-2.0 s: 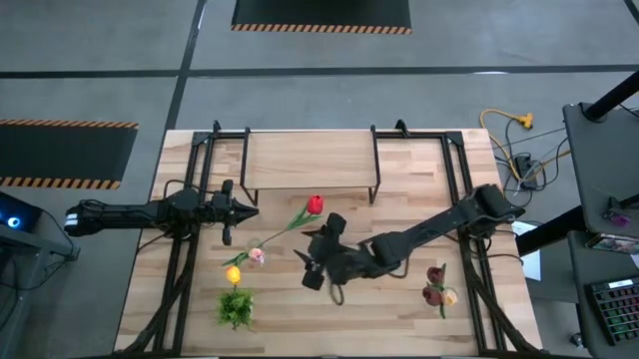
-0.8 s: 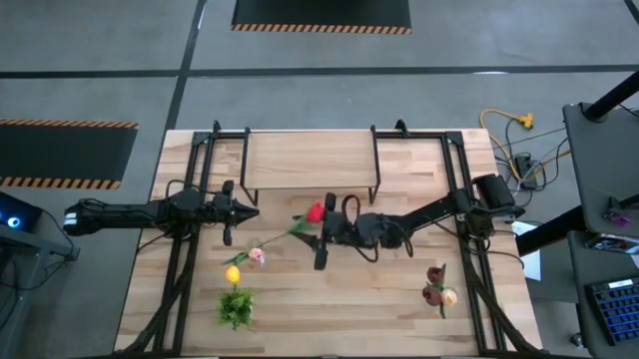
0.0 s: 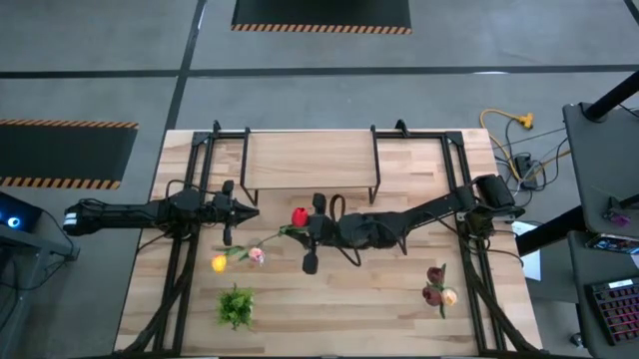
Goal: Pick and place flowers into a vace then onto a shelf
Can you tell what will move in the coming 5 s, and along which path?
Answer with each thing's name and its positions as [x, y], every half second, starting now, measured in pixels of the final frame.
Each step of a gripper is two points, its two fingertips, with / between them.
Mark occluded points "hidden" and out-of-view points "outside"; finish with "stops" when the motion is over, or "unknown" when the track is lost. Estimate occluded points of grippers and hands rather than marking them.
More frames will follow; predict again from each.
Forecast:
red tulip: [286, 228] [282, 227] [272, 230] [264, 233] [269, 236] stops
robot's right gripper: [280, 229]/[280, 229] [275, 230]/[275, 230] [267, 233]/[267, 233] [260, 238]/[260, 236] [265, 246]/[268, 226] [275, 252]/[279, 225] [296, 256]/[302, 231] [338, 275]/[345, 248] [387, 346]/[388, 312] outside outside

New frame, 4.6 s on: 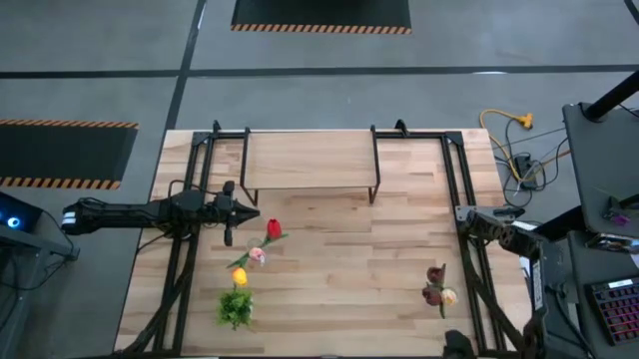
robot's right gripper: outside outside outside outside outside/[427, 353] outside outside/[431, 357] [441, 344]/[451, 321] [443, 312]/[457, 292] [438, 299]/[453, 282] [434, 299]/[448, 280]

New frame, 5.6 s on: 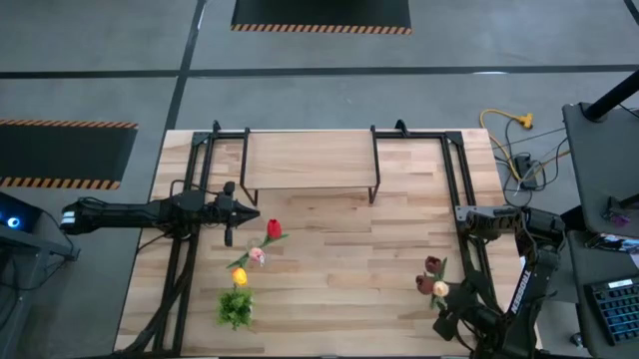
glass vase with maroon and peach tulips: [432, 283] [420, 297] [404, 290] [364, 238] [349, 159] [346, 132] [341, 133] [336, 136] stops
robot's right gripper: [434, 296]/[444, 283] [430, 294]/[437, 285] [394, 269]/[401, 259] [349, 228]/[356, 218] [339, 168]/[347, 160] [347, 150]/[356, 144] [341, 154]/[350, 146] [340, 158]/[351, 147] [352, 170]/[366, 152] [370, 264]/[368, 238] [366, 246]/[362, 223]

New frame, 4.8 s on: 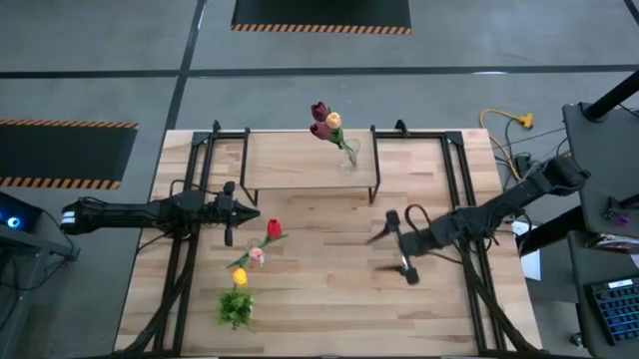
robot's left gripper: [259, 213]/[259, 214] [259, 213]/[259, 214] [259, 213]/[259, 213] [259, 211]/[259, 211] [258, 210]/[259, 215] [257, 209]/[257, 223] [252, 202]/[253, 215] [250, 210]/[250, 221] [232, 216]/[231, 227] [235, 230]/[231, 243] [245, 239]/[242, 250]
robot's right gripper: [372, 272]/[365, 247] [376, 222]/[374, 199] [391, 222]/[389, 201] [394, 219]/[394, 203] [395, 213]/[396, 202] stops

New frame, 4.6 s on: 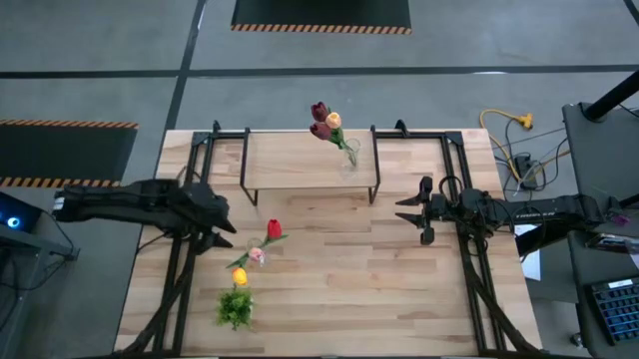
red tulip: [271, 235] [271, 237] [272, 238] [273, 241] [276, 249] [276, 250] [278, 247] [276, 235] [266, 197] [250, 151] [252, 120]
glass vase with yellow and pink tulips: [248, 260] [247, 260] [247, 260] [246, 259] [245, 258] [245, 256] [247, 253] [249, 247] [255, 220] [271, 175] [284, 147]
robot's left gripper: [236, 233]/[233, 245] [247, 240]/[244, 250] [248, 242]/[247, 251] [256, 241]/[252, 255] [267, 243]/[261, 258] [270, 239]/[264, 254] [273, 237]/[268, 252] [277, 237]/[273, 250] [275, 217]/[274, 228] [276, 160]/[282, 169] [274, 138]/[282, 144]

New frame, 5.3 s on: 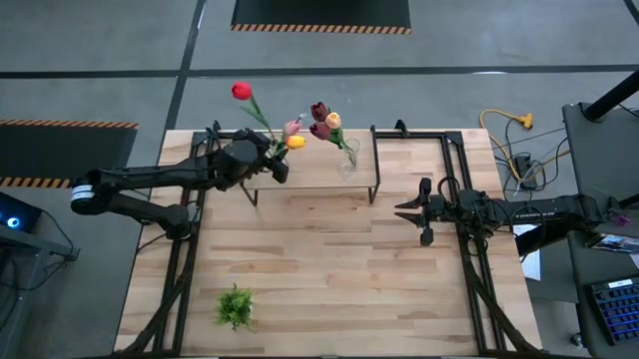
robot's left gripper: [274, 138]/[283, 145] [262, 135]/[277, 148] [270, 172]/[273, 189] [261, 212]/[260, 215] [253, 218]/[253, 218] [248, 224]/[248, 224] stops
robot's right gripper: [394, 213]/[394, 208] [394, 213]/[394, 208] [394, 213]/[394, 209] [394, 213]/[394, 209] [397, 220]/[397, 217] [401, 225]/[401, 224] stops

